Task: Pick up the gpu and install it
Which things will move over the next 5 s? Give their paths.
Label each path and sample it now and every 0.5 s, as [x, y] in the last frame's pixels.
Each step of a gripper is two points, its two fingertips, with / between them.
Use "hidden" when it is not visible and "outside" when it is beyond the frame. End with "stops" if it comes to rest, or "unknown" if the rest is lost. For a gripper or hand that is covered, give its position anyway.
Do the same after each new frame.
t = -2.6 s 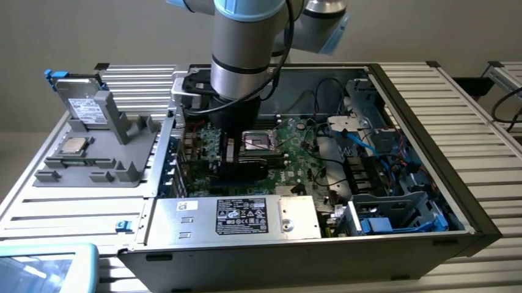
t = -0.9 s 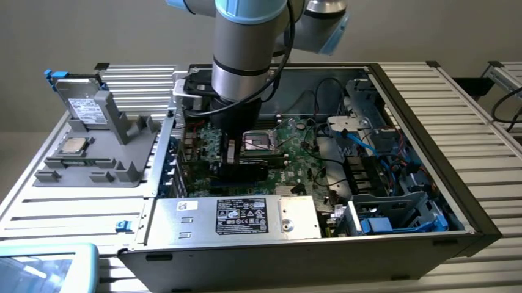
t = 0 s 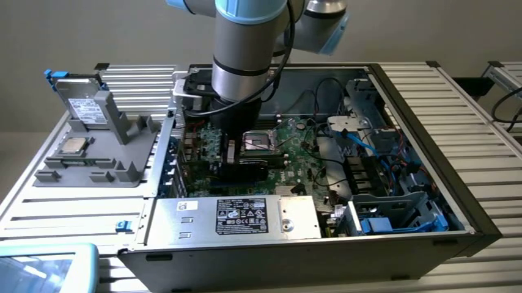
gripper: [227, 167]/[226, 174] [227, 167]/[226, 174] [227, 166]/[226, 174] [227, 162]/[226, 178] [227, 157]/[226, 175] [226, 149]/[225, 167] [225, 141]/[224, 158] [226, 141]/[226, 150] [234, 145]/[234, 147] stops

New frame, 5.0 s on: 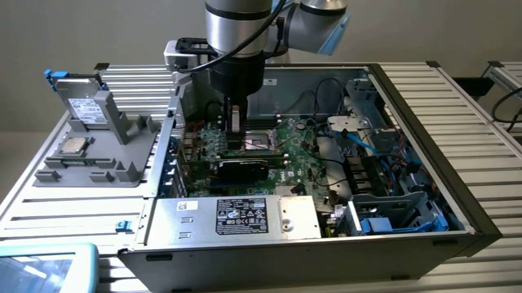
gripper: [234, 146]/[234, 146] [234, 146]/[234, 146] [233, 149]/[233, 149] [228, 153]/[228, 153] [221, 156]/[221, 157] [219, 157]/[219, 158] [217, 156]/[217, 156] [214, 156]/[214, 157] stops

